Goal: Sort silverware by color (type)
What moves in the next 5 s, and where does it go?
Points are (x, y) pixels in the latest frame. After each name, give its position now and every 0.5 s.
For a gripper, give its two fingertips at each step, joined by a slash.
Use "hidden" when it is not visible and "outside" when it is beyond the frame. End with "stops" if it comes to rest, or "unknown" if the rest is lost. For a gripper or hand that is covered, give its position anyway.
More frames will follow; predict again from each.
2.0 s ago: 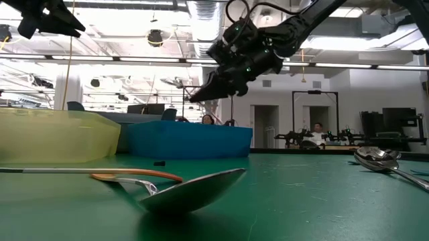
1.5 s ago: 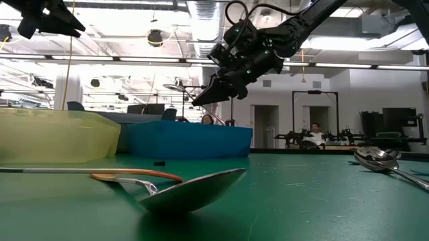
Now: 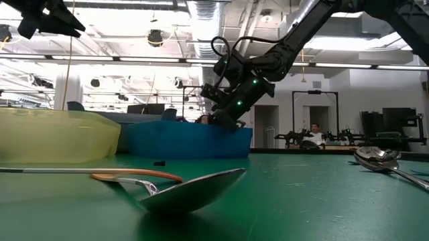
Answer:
robot's right gripper: (196, 141)/(196, 141) (193, 138)/(195, 137) (201, 112)/(201, 111) (254, 95)/(257, 95) (303, 94)/(298, 94) (366, 93)/(373, 91) (361, 125)/(374, 127) (359, 143)/(369, 147) (360, 147)/(366, 152) (359, 152)/(364, 158) (362, 155)/(362, 155)

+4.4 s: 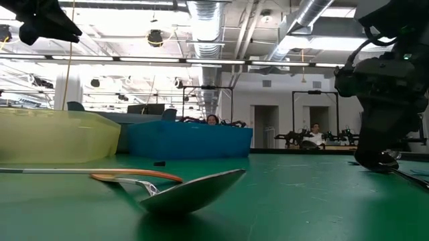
silver spoon: (389, 167) (390, 169) (375, 154) (305, 112) (228, 57) (147, 61) (76, 72) (57, 104) (60, 120) hidden hidden
robot's right gripper: (358, 152)/(364, 158) (363, 155)/(364, 157) (340, 144)/(340, 144) (284, 78)/(284, 79) (247, 40)/(247, 40) (182, 33)/(182, 33) (111, 55)/(111, 55) (89, 87)/(89, 87) (91, 105)/(92, 105) (89, 102)/(95, 107) (102, 60)/(108, 66)

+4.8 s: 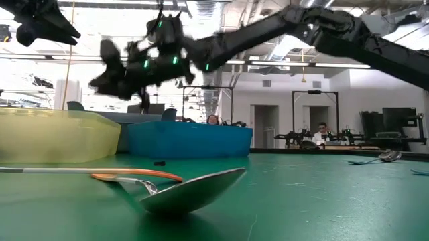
robot's right gripper: (91, 85)/(98, 91) (141, 47)/(147, 52) (238, 36)/(242, 38) (308, 46)/(312, 46) (336, 88)/(341, 92) (233, 103)/(235, 109) (344, 165)/(351, 163) (428, 124)/outside outside (406, 119)/(414, 116) outside

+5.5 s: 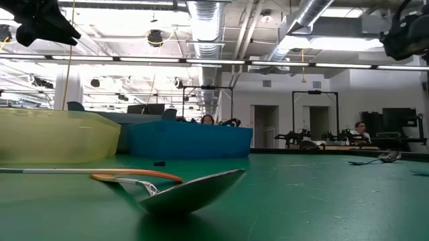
large silver serving spoon: hidden hidden hidden hidden hidden hidden hidden hidden (389, 109) (293, 95) (192, 42)
robot's right gripper: outside outside outside outside outside outside outside outside (364, 103)/(365, 103) (260, 81)/(261, 81) (197, 3)/(197, 3)

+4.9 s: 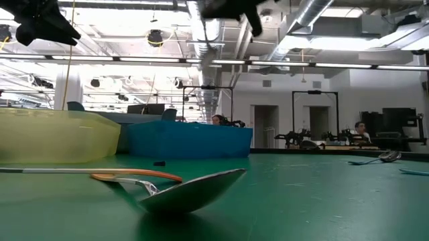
large silver serving spoon: (208, 46) (127, 30) (92, 52) (57, 73) (55, 88) (62, 102) (68, 115) (67, 121) (61, 128) (45, 138) (36, 146)
robot's right gripper: (203, 20)/(203, 20) outside outside (66, 32)/(66, 32) (65, 55)/(66, 55) (68, 70)/(68, 70) (71, 81)/(72, 81) (78, 97)/(79, 98) (79, 99)/(82, 102) (78, 98)/(85, 106) (92, 72)/(99, 80)

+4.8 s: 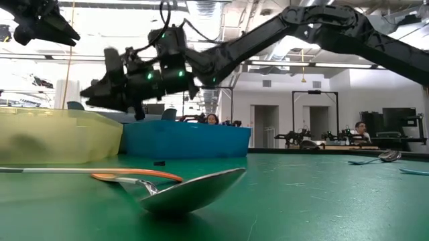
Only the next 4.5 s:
large silver serving spoon: (35, 145) (39, 148) (42, 151) stops
robot's right gripper: (82, 92)/(89, 100) (139, 60)/(143, 67) (244, 68)/(243, 73) (311, 63)/(307, 66) (276, 66)/(276, 74) (281, 144)/(280, 144) (330, 121)/(331, 119) (379, 145)/(391, 144) (357, 133)/(367, 130) (382, 153)/(393, 145)

